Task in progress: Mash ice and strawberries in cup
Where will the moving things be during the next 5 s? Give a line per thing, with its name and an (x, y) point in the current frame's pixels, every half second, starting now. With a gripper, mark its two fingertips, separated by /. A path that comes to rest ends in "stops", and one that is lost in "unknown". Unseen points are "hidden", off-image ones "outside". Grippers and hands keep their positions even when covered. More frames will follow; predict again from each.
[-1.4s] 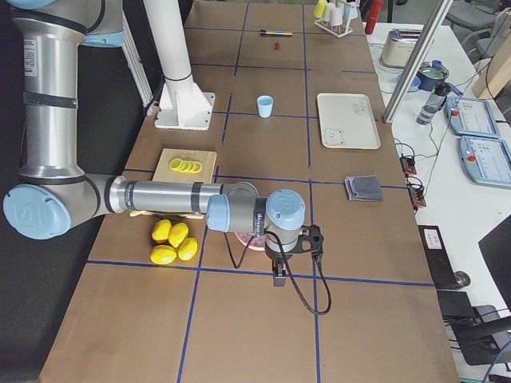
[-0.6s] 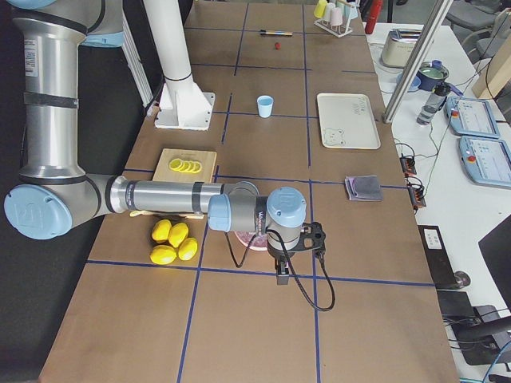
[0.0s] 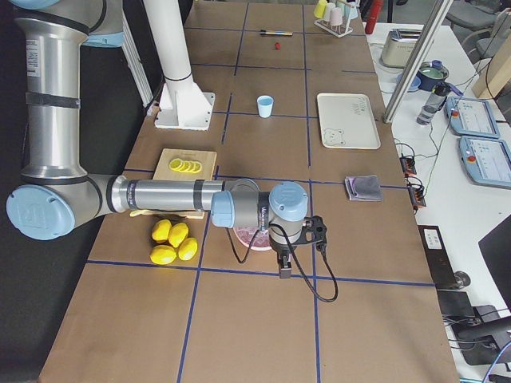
robot's right gripper: (281, 237)/(284, 264) (283, 212)/(290, 236) (269, 213)/(282, 233) (261, 216)/(275, 233) (260, 222)/(272, 236) (265, 224)/(277, 236) (264, 219)/(275, 232) (262, 221)/(273, 234) (260, 222)/(270, 234) (259, 225)/(269, 237) (258, 227)/(268, 239)

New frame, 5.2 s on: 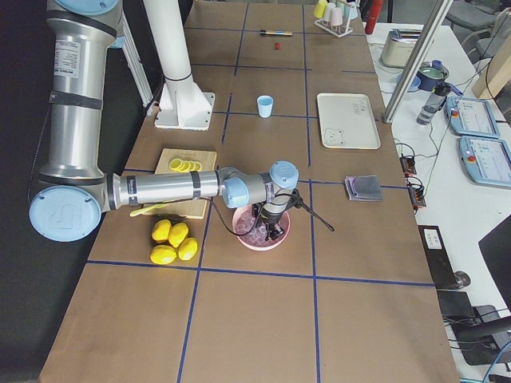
clear ice cube: (275, 236) (274, 235) (273, 234) (272, 226) (279, 208) (290, 173) (291, 132) (278, 116) (265, 100) stops
robot's right gripper: (258, 227)/(267, 238) (258, 227)/(266, 238) (260, 230)/(264, 234) (258, 221)/(262, 225) (266, 207)/(270, 212) (289, 168)/(292, 173) (284, 125)/(286, 129) (268, 104)/(269, 108) (264, 98)/(265, 101) stops

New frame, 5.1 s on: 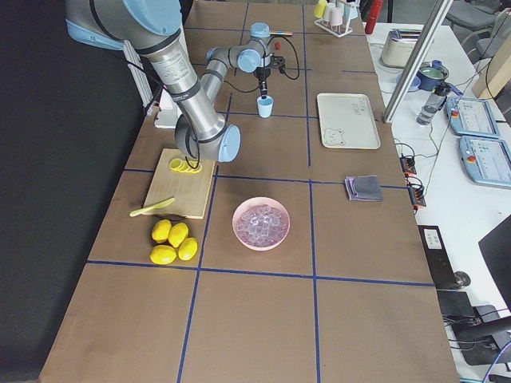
robot's right gripper: (263, 95)/(263, 99) (262, 93)/(264, 100) (271, 87)/(274, 100) (277, 102)/(281, 117) (275, 136)/(280, 153) (261, 177)/(268, 196) (256, 203)/(263, 222) (252, 212)/(259, 229) (248, 214)/(255, 228) stops

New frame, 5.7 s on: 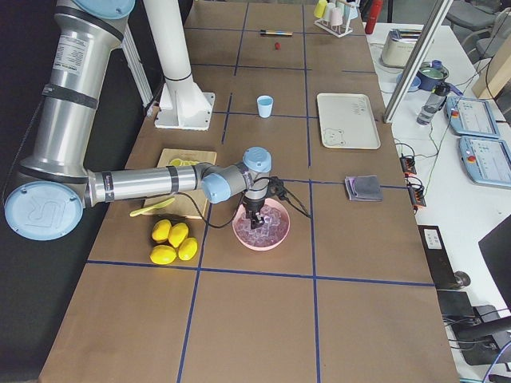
clear ice cube: (258, 227) (259, 224) (267, 192) (277, 156) (277, 130) (272, 110) (269, 97) (267, 98) (266, 98) hidden hidden
robot's right gripper: (248, 218)/(253, 228) (252, 220)/(254, 225) (255, 201)/(257, 205) (272, 159)/(274, 163) (273, 119)/(274, 122) (270, 99)/(271, 102) (265, 95)/(266, 98) (263, 95)/(264, 98) (263, 93)/(264, 98) (267, 87)/(270, 99) (276, 104)/(280, 118)

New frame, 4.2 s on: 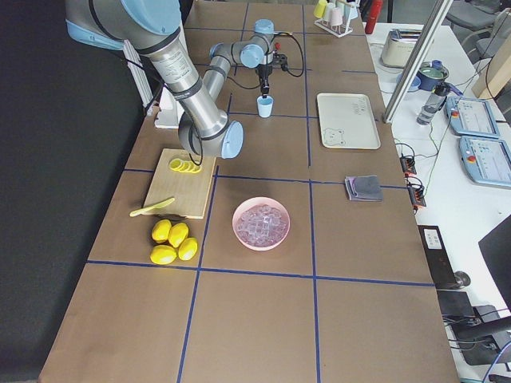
robot's right gripper: (262, 89)/(265, 99) (272, 93)/(275, 106) (279, 122)/(285, 138) (272, 168)/(276, 187) (268, 194)/(268, 214) (272, 202)/(272, 223) (271, 208)/(271, 228) (268, 208)/(268, 226) (266, 211)/(267, 227) stops

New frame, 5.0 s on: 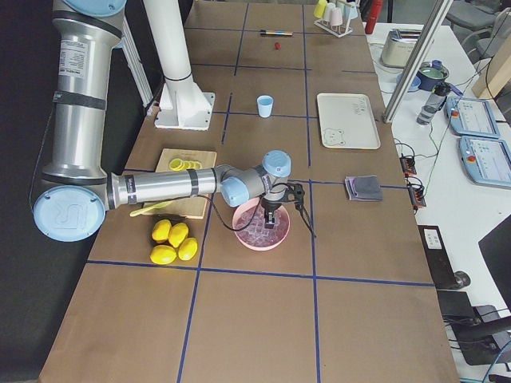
clear ice cube: (270, 227) (276, 206) (281, 185) (286, 162) (286, 127) (280, 118) (273, 109) (266, 100) hidden hidden hidden
robot's left gripper: outside outside outside outside outside outside outside outside outside outside outside/(287, 5)
robot's right gripper: (267, 212)/(267, 227) (267, 216)/(267, 223) (273, 198)/(273, 203) (286, 154)/(287, 159) (281, 118)/(281, 122) (267, 106)/(268, 109) (264, 98)/(265, 101) (265, 97)/(266, 100) (265, 96)/(266, 101) (267, 86)/(268, 98) (276, 82)/(279, 94)

